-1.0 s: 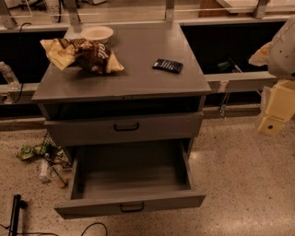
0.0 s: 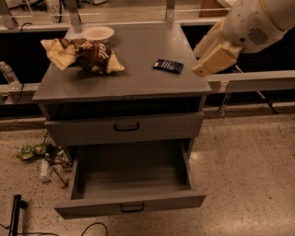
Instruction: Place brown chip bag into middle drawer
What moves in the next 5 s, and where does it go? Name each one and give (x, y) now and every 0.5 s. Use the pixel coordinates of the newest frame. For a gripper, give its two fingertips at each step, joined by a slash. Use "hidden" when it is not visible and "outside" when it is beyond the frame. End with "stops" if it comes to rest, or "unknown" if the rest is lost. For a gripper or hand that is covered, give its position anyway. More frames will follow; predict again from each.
brown chip bag: (83, 55) (83, 55) (83, 55) (83, 55) (83, 55) (83, 55) (83, 53) (83, 52) (83, 54) (87, 41) (84, 44)
robot gripper: (195, 72)/(195, 53) (153, 55)/(154, 42) (118, 50)/(114, 45) (111, 58)/(111, 45) (104, 66)/(108, 46) (95, 65)/(99, 42) (89, 62)/(91, 38) (86, 57)/(86, 37) (89, 53)/(88, 42) (93, 39)/(92, 31) (91, 42)/(91, 33)

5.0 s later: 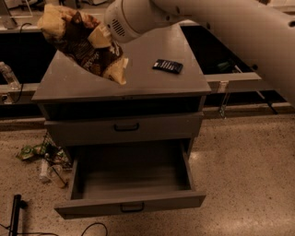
brown chip bag: (84, 44) (83, 78) (87, 96) (101, 112) (120, 133) (131, 145) (136, 150) (142, 155) (146, 158) (146, 162) (143, 170)
robot gripper: (91, 42)/(91, 33) (89, 74)/(90, 64) (92, 92)/(93, 83) (106, 109)/(107, 101) (124, 130)/(125, 123) (135, 142)/(135, 135) (140, 147)/(140, 141) (145, 153)/(144, 146) (149, 155)/(147, 149) (150, 160)/(149, 153) (150, 169)/(149, 159)

